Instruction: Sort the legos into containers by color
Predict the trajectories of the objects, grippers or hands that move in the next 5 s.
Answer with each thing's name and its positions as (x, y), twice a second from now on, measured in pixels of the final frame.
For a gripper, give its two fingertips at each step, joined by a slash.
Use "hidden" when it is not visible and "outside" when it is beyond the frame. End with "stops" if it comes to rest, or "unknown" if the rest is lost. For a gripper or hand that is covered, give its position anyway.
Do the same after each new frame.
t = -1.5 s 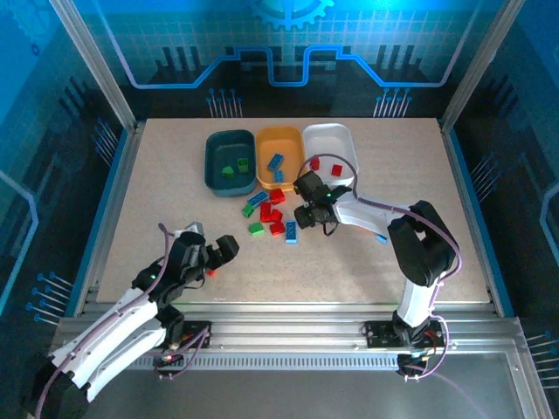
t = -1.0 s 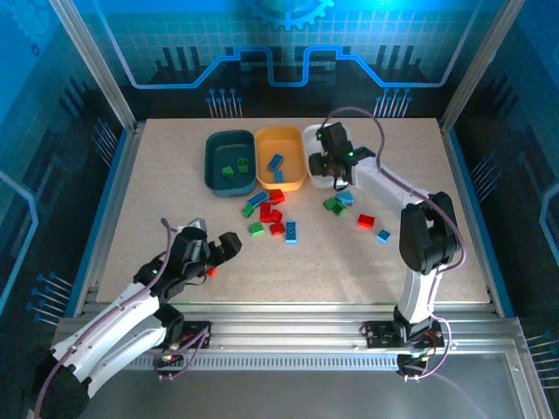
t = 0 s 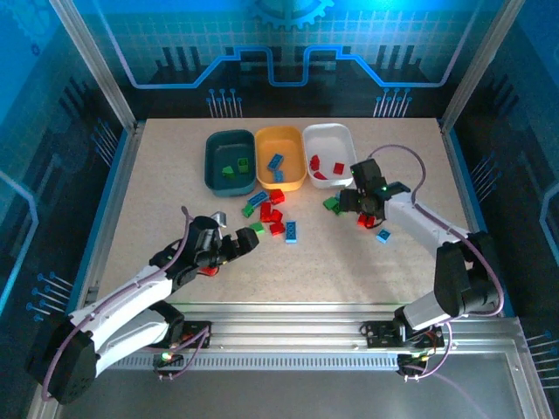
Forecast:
red lego brick: (366, 221) (365, 221) (364, 222) (357, 212) (347, 196) (337, 180) stops
robot's left gripper: (234, 250)/(256, 239) (236, 258)/(257, 247) (236, 259)/(258, 247) (235, 260)/(256, 248) (218, 244)/(241, 230) (206, 254)/(230, 237) (196, 273)/(216, 250) (200, 280)/(212, 264) (204, 271)/(210, 264) (274, 190)/(281, 186) (326, 160)/(333, 159)
robot's right gripper: (347, 202)/(374, 205) (356, 214)/(380, 220) (355, 217)/(373, 221) (357, 217)/(370, 220) (341, 161)/(354, 164) (326, 161)/(346, 163) (321, 195)/(343, 194) (331, 203)/(353, 204) (334, 201)/(357, 202) (345, 204)/(367, 209) (353, 204)/(375, 211)

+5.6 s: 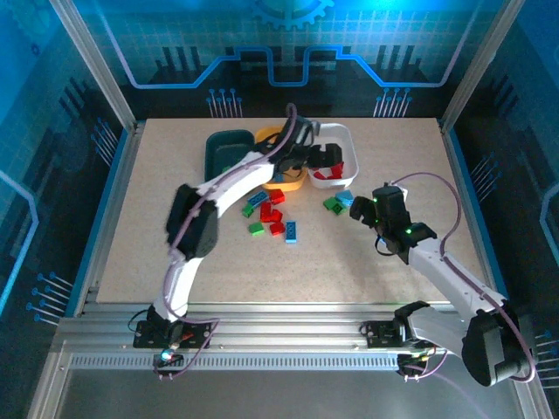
small blue lego brick: (383, 236) (383, 236) (383, 236) (383, 236) hidden (291, 173) hidden hidden hidden hidden hidden
robot's left gripper: (312, 160)/(337, 157) (240, 234)/(264, 227) (210, 249)/(230, 238) (195, 260)/(217, 245) (201, 270)/(221, 249) (207, 265)/(224, 245) (211, 266)/(228, 246) (215, 268)/(232, 248) (214, 269)/(230, 249) (216, 270)/(234, 248) (217, 269)/(236, 249)
robot's right gripper: (360, 204)/(388, 215) (376, 226)/(399, 241) (378, 232)/(388, 238) (372, 226)/(382, 231) (306, 166)/(316, 167) (283, 162)/(300, 161) (282, 200)/(303, 196) (284, 239)/(303, 233) (295, 232)/(304, 229) (278, 179)/(287, 176) (278, 170)/(295, 165)

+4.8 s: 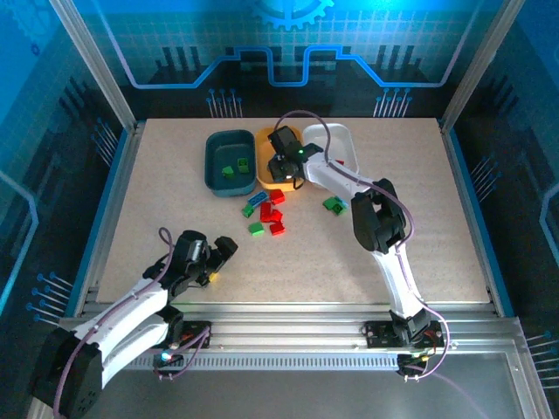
blue lego brick: (345, 198) hidden hidden (347, 200) (347, 200) (332, 192) (308, 179) (283, 167) (279, 163) stops
robot's left gripper: (217, 269)/(235, 249) (219, 269)/(241, 251) (221, 270)/(250, 259) (222, 270)/(250, 260) (222, 269)/(251, 259) (227, 267)/(256, 257) (245, 252)/(269, 239) (212, 264)/(234, 247) (215, 265)/(240, 249) (233, 240)/(258, 229) (245, 235)/(266, 228)
robot's right gripper: (277, 170)/(291, 167) (311, 188)/(332, 186) (337, 202)/(359, 205) (337, 192)/(356, 196) (340, 193)/(352, 196) (344, 198)/(356, 200) (322, 182)/(335, 182) (283, 161)/(297, 160) (285, 172)/(306, 169) (314, 208)/(336, 204) (318, 209)/(341, 207)

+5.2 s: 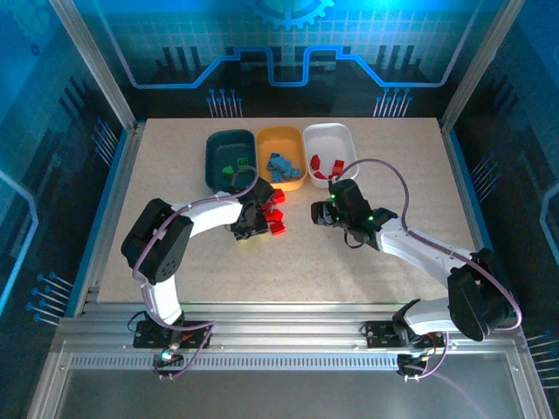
small green lego brick: hidden hidden (248, 210) (248, 210) hidden hidden hidden hidden hidden (228, 175) hidden
robot's left gripper: (246, 235)/(259, 231) (248, 229)/(259, 227) (228, 167)/(238, 163) (220, 166)/(245, 159) (233, 211)/(252, 211) (238, 211)/(254, 213) (245, 210)/(251, 211) (247, 189)/(254, 190) (225, 171)/(241, 167) (213, 158)/(241, 143) (223, 175)/(248, 158)
robot's right gripper: (318, 208)/(340, 207) (317, 208)/(339, 206) (317, 210)/(339, 208) (317, 210)/(339, 209) (316, 210)/(338, 209) (317, 211)/(339, 210) (317, 210)/(339, 209) (317, 211)/(339, 210) (308, 216)/(330, 213) (282, 224)/(304, 216) (272, 232)/(289, 224)

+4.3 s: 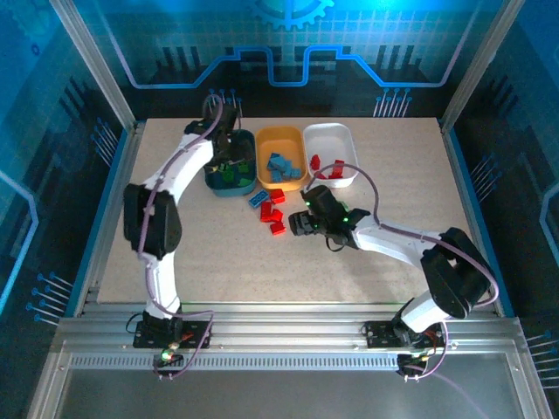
red lego brick: (277, 229) hidden hidden hidden hidden (321, 155) (321, 155) (321, 155) (321, 155) (321, 155) hidden
robot's left gripper: (217, 166)/(245, 158) (220, 172)/(245, 155) (219, 175)/(244, 158) (227, 180)/(249, 161) (228, 182)/(249, 161) (224, 224)/(242, 204) (219, 243)/(236, 225) (219, 247)/(236, 228) (218, 248)/(235, 229) (226, 252)/(243, 233) (237, 253)/(255, 235)
robot's right gripper: (296, 220)/(318, 214) (271, 232)/(292, 223) (277, 233)/(288, 227) (309, 170)/(321, 168) (318, 156)/(338, 156) (272, 203)/(295, 197) (269, 213)/(288, 209) (285, 217)/(302, 214) (287, 213)/(297, 211) (310, 168)/(321, 168) (322, 161)/(343, 162)

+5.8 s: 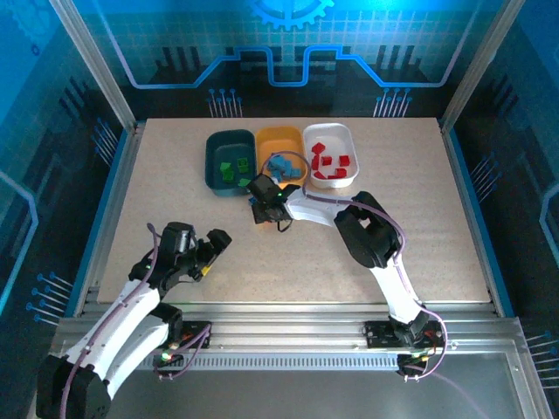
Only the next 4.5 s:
red lego brick: hidden hidden (279, 196) (279, 196) hidden hidden hidden hidden hidden (326, 165)
robot's left gripper: (211, 262)/(228, 241) (211, 265)/(229, 244) (230, 270)/(249, 252) (237, 266)/(256, 249) (223, 267)/(242, 250) (222, 270)/(241, 251) (221, 271)/(241, 252) (234, 230)/(259, 218) (247, 201)/(272, 196) (252, 202)/(277, 198)
robot's right gripper: (261, 214)/(279, 210) (274, 214)/(282, 212) (324, 153)/(333, 154) (311, 161)/(333, 158) (275, 203)/(294, 196) (272, 199)/(289, 194) (280, 206)/(291, 201) (315, 161)/(328, 159) (323, 173)/(346, 172) (329, 187)/(353, 186)

